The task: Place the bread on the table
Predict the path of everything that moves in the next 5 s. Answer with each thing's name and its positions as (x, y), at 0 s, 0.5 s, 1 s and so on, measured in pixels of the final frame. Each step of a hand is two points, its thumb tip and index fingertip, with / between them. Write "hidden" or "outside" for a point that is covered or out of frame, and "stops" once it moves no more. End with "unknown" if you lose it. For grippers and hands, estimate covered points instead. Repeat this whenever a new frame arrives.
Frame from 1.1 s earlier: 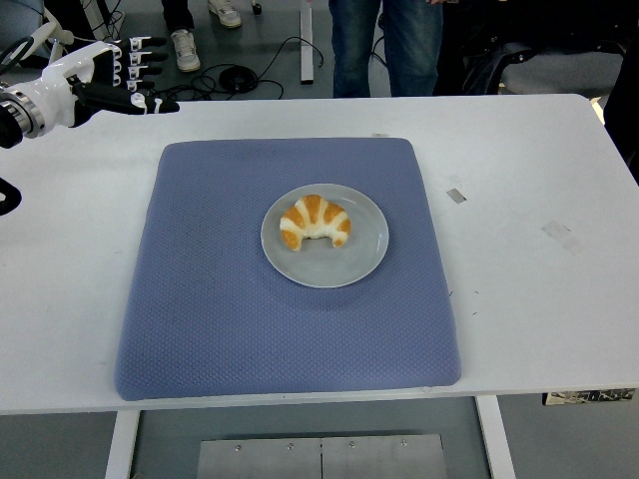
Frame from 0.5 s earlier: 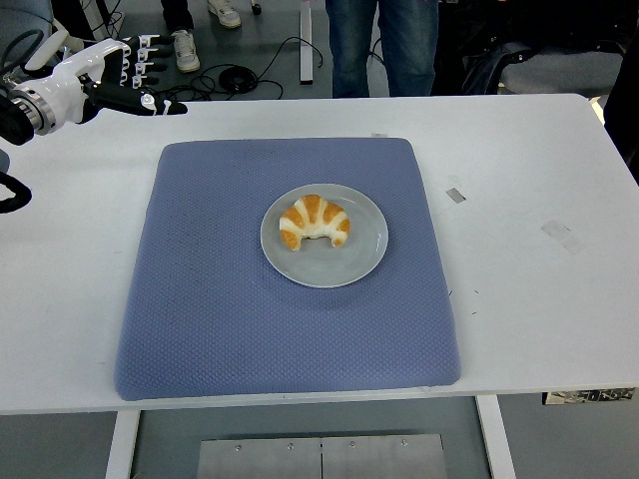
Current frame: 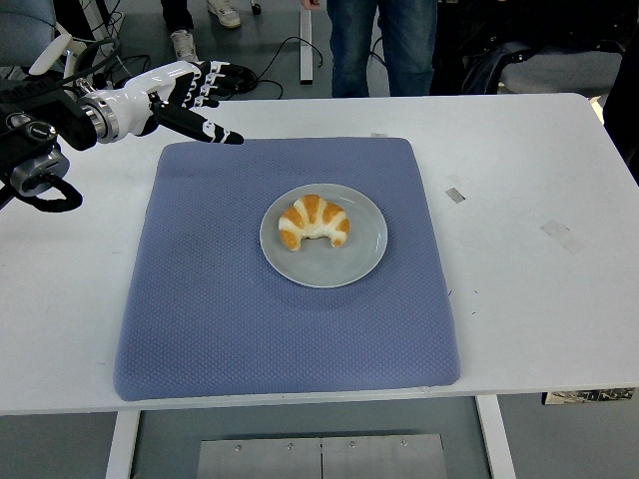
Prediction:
white and black five-fingered robot hand: (243, 140)/(241, 69) (282, 175)/(299, 102) (301, 204)/(326, 139) (300, 223)/(327, 167) (301, 228)/(329, 178) (306, 232)/(332, 183) (306, 235)/(332, 191) (306, 232)/(330, 197) (305, 230)/(326, 201) (305, 229)/(324, 207) (303, 223)/(320, 204)

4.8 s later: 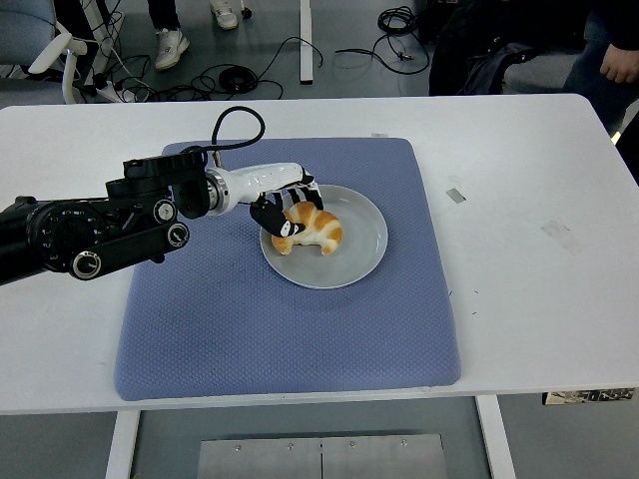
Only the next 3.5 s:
croissant-shaped bread: (307, 228) (303, 217) (277, 199) (218, 180) (197, 192) (187, 193) (189, 189) (193, 196)
white and black five-fingered robot hand: (305, 228)/(323, 209) (301, 216)/(318, 199) (276, 197)/(290, 181) (216, 178)/(230, 162) (196, 190)/(209, 174) (187, 201)/(205, 167) (195, 180)/(207, 116) (203, 143)/(199, 72)

